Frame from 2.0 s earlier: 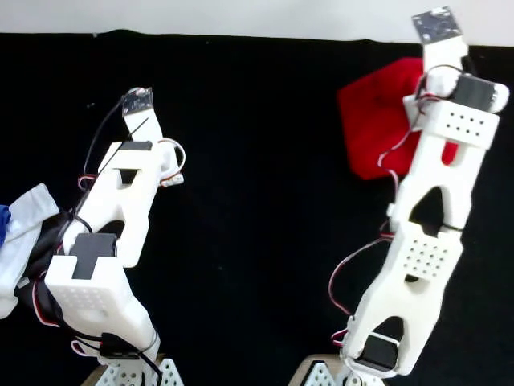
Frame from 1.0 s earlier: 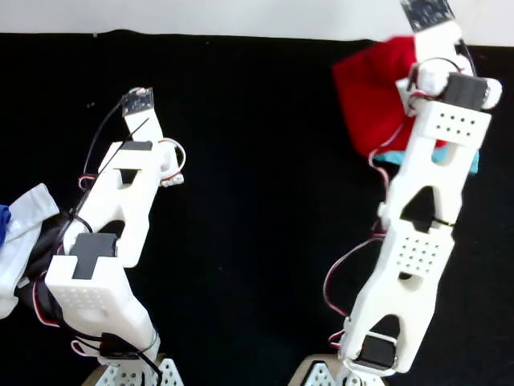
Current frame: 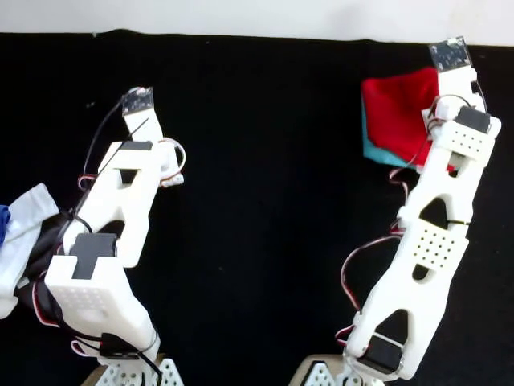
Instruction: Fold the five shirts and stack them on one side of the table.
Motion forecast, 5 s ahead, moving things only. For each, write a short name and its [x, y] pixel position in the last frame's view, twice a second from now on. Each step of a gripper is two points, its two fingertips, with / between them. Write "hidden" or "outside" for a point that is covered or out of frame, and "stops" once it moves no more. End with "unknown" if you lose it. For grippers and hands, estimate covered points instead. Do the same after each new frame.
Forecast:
left gripper: [166, 182]/[157, 182] [166, 182]/[157, 182] [166, 182]/[157, 182] [167, 182]/[157, 182] [168, 182]/[158, 182] [169, 182]/[159, 182] [118, 174]/[107, 176] outside outside outside outside
right gripper: [443, 132]/[455, 132] [443, 123]/[462, 123] [443, 113]/[469, 113] [421, 124]/[448, 123] [365, 164]/[385, 162] [309, 204]/[323, 201] [287, 220]/[298, 216] stops

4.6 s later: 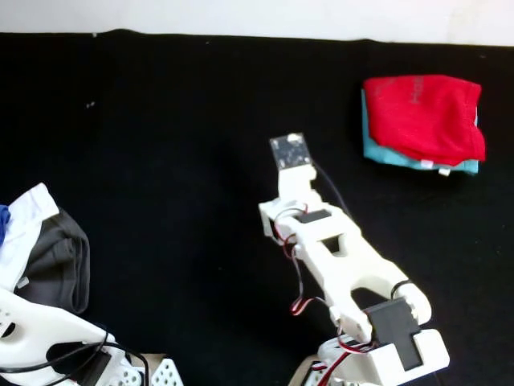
blue shirt with white print: [3, 223] [3, 223] [9, 212] [45, 180] [126, 161] [203, 138] [201, 160] [176, 189] [172, 190] stops
left gripper: outside outside [7, 200]/[1, 206] [59, 159]/[50, 162] [155, 130]/[145, 130] [208, 72]/[190, 71] [160, 100]/[145, 101] [101, 165]/[91, 167] [98, 181]/[78, 185] [101, 189]/[77, 191] [102, 191]/[77, 193]
right gripper: [287, 220]/[298, 216] [287, 220]/[298, 216] [287, 220]/[298, 216] [288, 219]/[299, 215] [302, 212]/[313, 211] [311, 207]/[322, 207] [311, 207]/[322, 207] [291, 219]/[304, 217] [270, 192]/[297, 190] [251, 184]/[284, 183] [243, 189]/[274, 189]

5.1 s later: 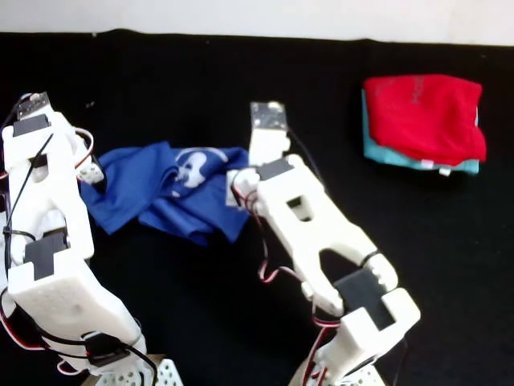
blue shirt with white print: [172, 191] [169, 191] [167, 191] [198, 186] [237, 180] [275, 174] [277, 180] [275, 175] [266, 139] [253, 130] [249, 175]
left gripper: [102, 191]/[77, 193] [102, 191]/[77, 193] [102, 191]/[77, 193] [130, 194]/[103, 195] [164, 198]/[136, 197] [198, 201]/[169, 199] [200, 204]/[179, 200] [173, 179]/[164, 179] [127, 141]/[116, 142] [106, 149]/[94, 151] [111, 181]/[94, 184]
right gripper: [242, 191]/[272, 191] [228, 207]/[251, 205] [224, 211]/[238, 210] [262, 189]/[273, 187] [309, 161]/[319, 159] [356, 133]/[366, 131] [356, 153]/[366, 151] [366, 151]/[377, 148] [386, 99]/[399, 98] [383, 94]/[396, 93] [358, 145]/[368, 143]

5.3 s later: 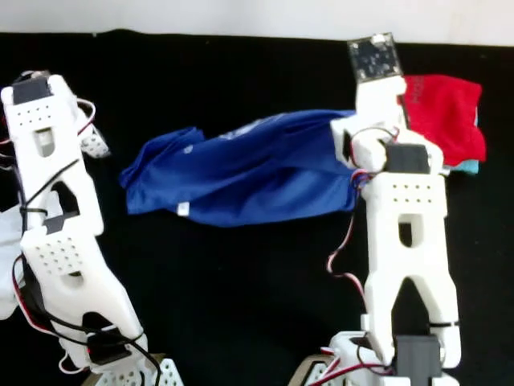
blue shirt with white print: [252, 170] [253, 170] [254, 170] [254, 170] [255, 168] [252, 160] [253, 170] [255, 186] [258, 201] stops
left gripper: [101, 170]/[76, 176] [140, 198]/[112, 198] [155, 206]/[128, 203] [153, 199]/[133, 198] [141, 187]/[132, 187] [120, 153]/[110, 154] [119, 163]/[108, 165] [124, 187]/[114, 188] [128, 210]/[119, 211] [129, 215]/[120, 216] [129, 215]/[120, 216]
right gripper: [362, 141]/[373, 138] [363, 142]/[374, 139] [364, 142]/[374, 140] [364, 142]/[374, 140] [367, 139]/[377, 137] [381, 113]/[393, 111] [370, 146]/[384, 143] [354, 197]/[368, 192] [337, 247]/[352, 240] [331, 256]/[351, 246] [326, 254]/[351, 242]

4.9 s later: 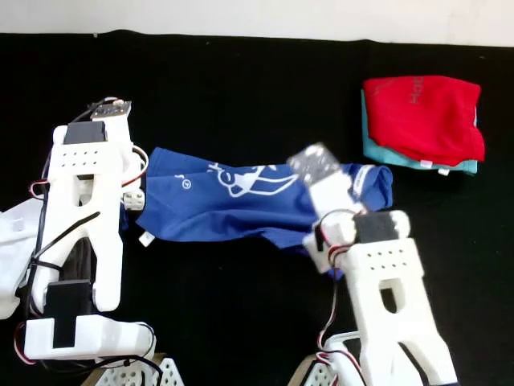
blue shirt with white print: [259, 204] [259, 205] [259, 207] [260, 207] [260, 207] [260, 207] [260, 206] [258, 197] [254, 179] [249, 159] [261, 211]
left gripper: [129, 215]/[120, 216] [129, 215]/[120, 216] [129, 215]/[120, 216] [129, 215]/[120, 216] [129, 215]/[120, 216] [129, 215]/[120, 216] [130, 217]/[121, 217] [126, 195]/[116, 196] [93, 166]/[80, 167] [43, 145]/[27, 146] [23, 154]/[6, 158]
right gripper: [328, 254]/[353, 242] [317, 254]/[343, 241] [316, 270]/[341, 257] [317, 279]/[340, 265] [315, 284]/[337, 271] [320, 287]/[335, 277] [326, 277]/[336, 271] [361, 211]/[372, 207] [410, 139]/[428, 130] [455, 83]/[483, 63] [501, 115]/[512, 109]

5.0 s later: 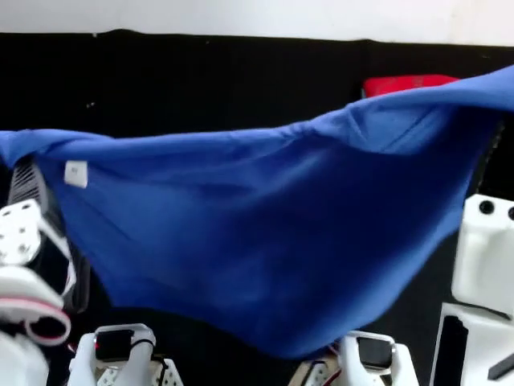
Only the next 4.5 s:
blue shirt with white print: [261, 211] [261, 232] [258, 234] [250, 206] [243, 179] [243, 192] [243, 205] [245, 214] [250, 215] [251, 216]
left gripper: [23, 154]/[6, 158] [16, 184]/[2, 188] [29, 187]/[17, 190] [72, 149]/[61, 152] [115, 112]/[104, 113] [109, 148]/[99, 149] [102, 184]/[93, 185] [105, 218]/[95, 218] [121, 251]/[110, 249] [123, 258]/[112, 256]
right gripper: [501, 115]/[512, 109] [507, 180]/[512, 175] [484, 196]/[488, 192] [418, 139]/[426, 135] [353, 81]/[364, 77] [352, 122]/[363, 117] [351, 162]/[361, 158] [355, 200]/[365, 195] [366, 233]/[377, 229] [366, 250]/[376, 246]

